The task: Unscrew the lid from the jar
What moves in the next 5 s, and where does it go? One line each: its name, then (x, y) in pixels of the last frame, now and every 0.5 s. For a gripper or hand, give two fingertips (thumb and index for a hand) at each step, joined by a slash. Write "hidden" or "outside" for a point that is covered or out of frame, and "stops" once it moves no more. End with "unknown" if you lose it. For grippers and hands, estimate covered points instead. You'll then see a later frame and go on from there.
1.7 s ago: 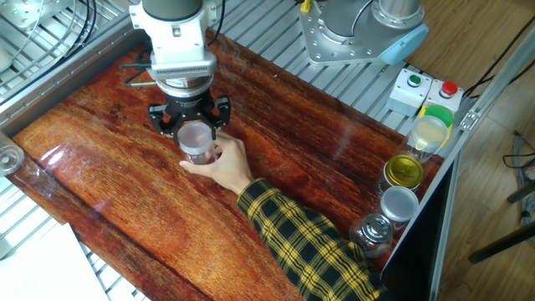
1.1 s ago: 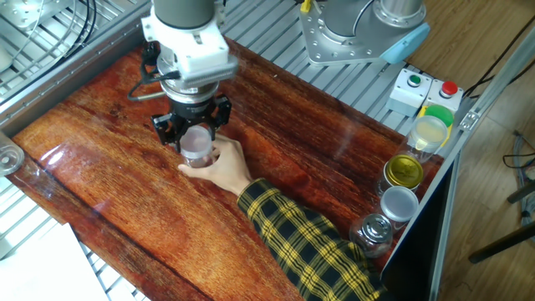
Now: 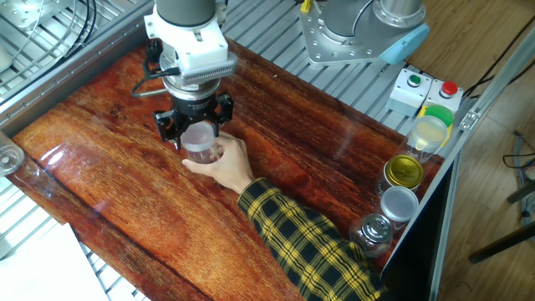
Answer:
gripper: (215, 134)/(180, 144) (217, 131)/(183, 139) (222, 132)/(189, 131) (223, 138)/(194, 129) (217, 135)/(190, 123) (214, 136)/(190, 123) (207, 137)/(195, 129) (198, 138)/(193, 135) stops

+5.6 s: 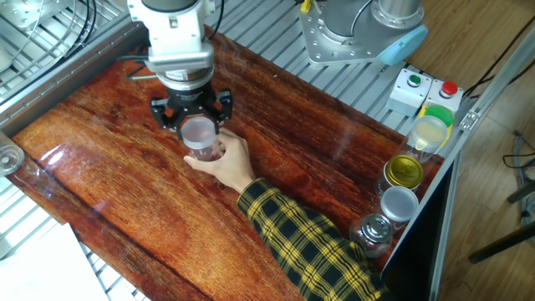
gripper: (201, 134)/(198, 134) (202, 135)/(200, 136) (215, 132)/(193, 143) (218, 123)/(186, 140) (219, 117)/(185, 134) (219, 121)/(182, 127) (220, 129)/(185, 125) (221, 137)/(187, 128) (217, 137)/(184, 127) (216, 136)/(187, 126) (217, 135)/(190, 125)

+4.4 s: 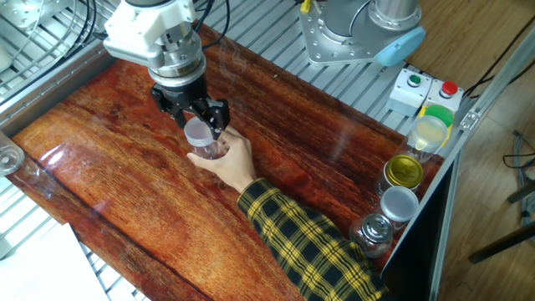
gripper: (216, 136)/(186, 126) (218, 135)/(189, 125) (212, 136)/(193, 130) (208, 137)/(192, 133) (208, 135)/(191, 134) (207, 132)/(190, 135) (210, 135)/(194, 141) (217, 132)/(191, 146) (220, 125)/(186, 139) (223, 127)/(188, 133) (222, 132)/(187, 128)

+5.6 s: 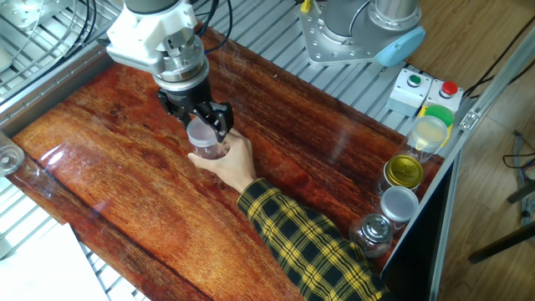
translucent plastic lid: (202, 132) (201, 132) (198, 134) (195, 137) (196, 138) (196, 140) (198, 143) (198, 142) (195, 140) (198, 136) (204, 132)
clear plastic jar: (206, 145) (206, 145) (204, 146) (201, 149) (200, 150) (200, 151) (200, 155) (201, 153) (200, 151) (202, 149) (207, 145)
human hand: (188, 155)/(223, 128) (187, 156)/(222, 128) (185, 157)/(221, 129) (183, 161)/(219, 131) (182, 161)/(218, 132) (180, 164)/(216, 134) (179, 166)/(214, 136) (181, 165)/(216, 135) (183, 163)/(218, 134) (184, 161)/(220, 133) (189, 153)/(226, 129)
gripper: (222, 138)/(192, 129) (217, 138)/(190, 126) (210, 136)/(194, 129) (206, 141)/(193, 136) (209, 138)/(194, 138) (205, 139)/(190, 144) (201, 143)/(183, 152) (205, 139)/(180, 153) (209, 130)/(178, 148) (217, 119)/(182, 130) (227, 124)/(192, 123)

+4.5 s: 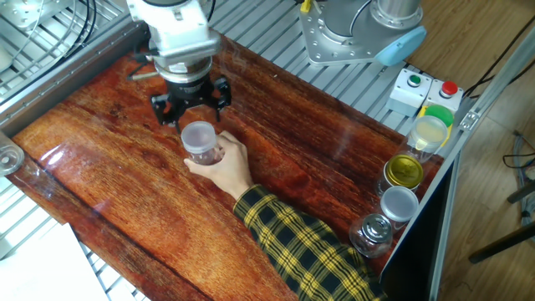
gripper: (218, 119)/(183, 130) (227, 124)/(192, 123) (224, 133)/(193, 125) (220, 136)/(193, 126) (213, 137)/(195, 129) (206, 136)/(189, 130) (210, 138)/(189, 137) (211, 136)/(189, 140) (207, 135)/(187, 143) (206, 136)/(187, 145) (205, 138)/(186, 149)

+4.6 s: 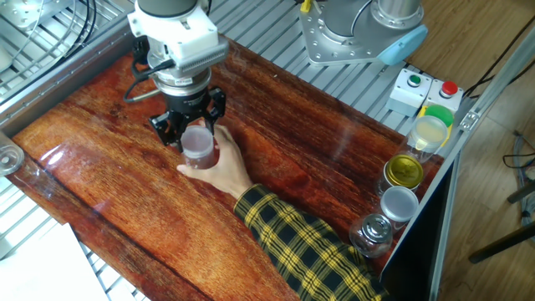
human hand: (177, 167)/(214, 126) (178, 167)/(214, 130) (179, 167)/(214, 134) (181, 167)/(214, 138) stops
gripper: (206, 136)/(187, 146) (205, 138)/(186, 149) (205, 138)/(186, 149) (213, 133)/(183, 142) (214, 132)/(182, 139) (219, 133)/(185, 135) (218, 136)/(186, 134) (215, 140)/(185, 134) (206, 144)/(187, 139) (209, 147)/(189, 147) (210, 145)/(190, 150)

